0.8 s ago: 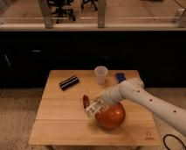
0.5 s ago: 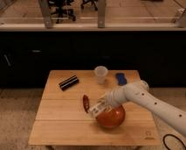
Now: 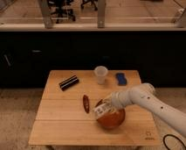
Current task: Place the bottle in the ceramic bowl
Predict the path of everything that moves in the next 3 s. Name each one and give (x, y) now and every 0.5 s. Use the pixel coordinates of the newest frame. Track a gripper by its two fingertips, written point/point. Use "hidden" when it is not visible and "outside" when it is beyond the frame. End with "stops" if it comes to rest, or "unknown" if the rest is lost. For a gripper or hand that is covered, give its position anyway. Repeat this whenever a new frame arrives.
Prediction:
robot's right gripper: (105, 104)/(104, 103) (107, 104)/(106, 103) (108, 104)/(107, 103) (106, 105)/(105, 103) (107, 107)/(104, 102) (111, 113)/(102, 97) (112, 114)/(101, 96)

